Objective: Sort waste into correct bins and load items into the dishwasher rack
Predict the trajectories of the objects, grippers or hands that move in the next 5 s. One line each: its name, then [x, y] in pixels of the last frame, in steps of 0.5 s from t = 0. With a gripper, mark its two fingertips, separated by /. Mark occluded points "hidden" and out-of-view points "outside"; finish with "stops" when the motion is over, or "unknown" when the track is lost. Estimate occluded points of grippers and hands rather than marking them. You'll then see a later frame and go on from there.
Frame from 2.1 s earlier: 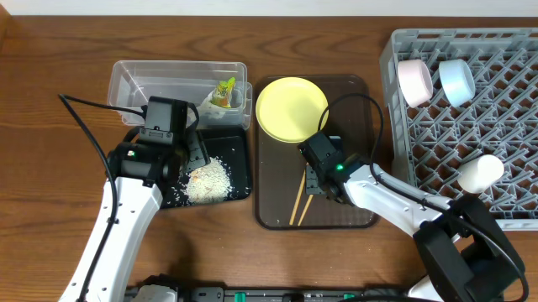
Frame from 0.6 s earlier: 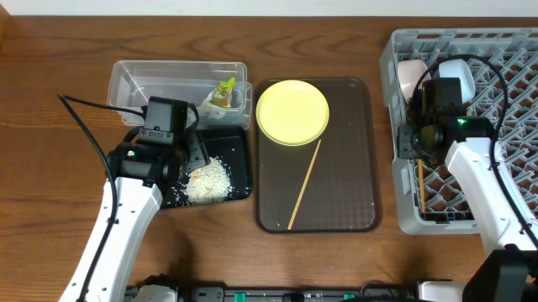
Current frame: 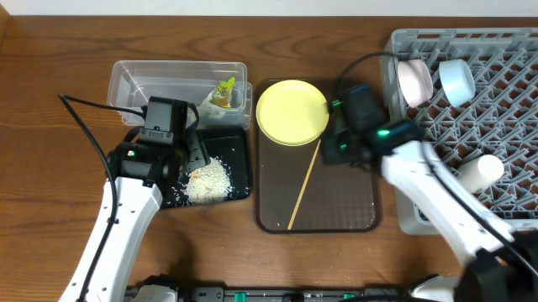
wooden chopstick: [304, 185] [313, 182] [359, 163] [411, 144] [414, 154] stops
yellow plate: [293, 112] [292, 112] [291, 111] [291, 111] [291, 111] [291, 112] [291, 114] [351, 98] [435, 105] [453, 124] [452, 127]
robot's right gripper: [318, 151]/[334, 149] [307, 180]/[311, 180] [354, 147]/[354, 147] [427, 132]/[427, 132] [403, 111]/[421, 111] [339, 108]/[352, 108] [321, 128]/[323, 128] [371, 103]/[371, 103] [507, 103]/[507, 103] [513, 116]/[513, 116] [451, 99]/[490, 105]

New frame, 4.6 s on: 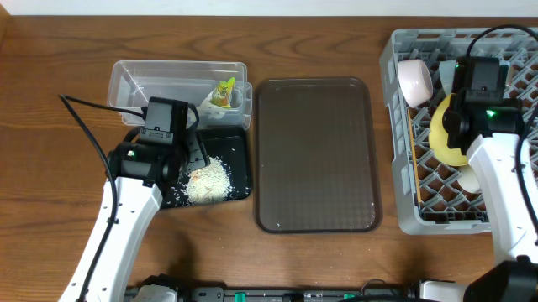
robot's left gripper: [168, 159]/[197, 150] [165, 156]/[201, 145] [167, 182]/[204, 175] [146, 200]/[192, 197] [141, 206]/[188, 204] [141, 206]/[188, 204] [141, 206]/[188, 204] [141, 206]/[188, 204] [141, 206]/[188, 204] [139, 208]/[187, 206] [145, 183]/[186, 176]
robot's right gripper: [505, 117]/[506, 117] [441, 91]/[481, 98] [400, 134]/[444, 139] [407, 178]/[456, 183] [404, 211]/[453, 217] [406, 215]/[455, 220] [397, 174]/[445, 173] [388, 172]/[433, 171] stops

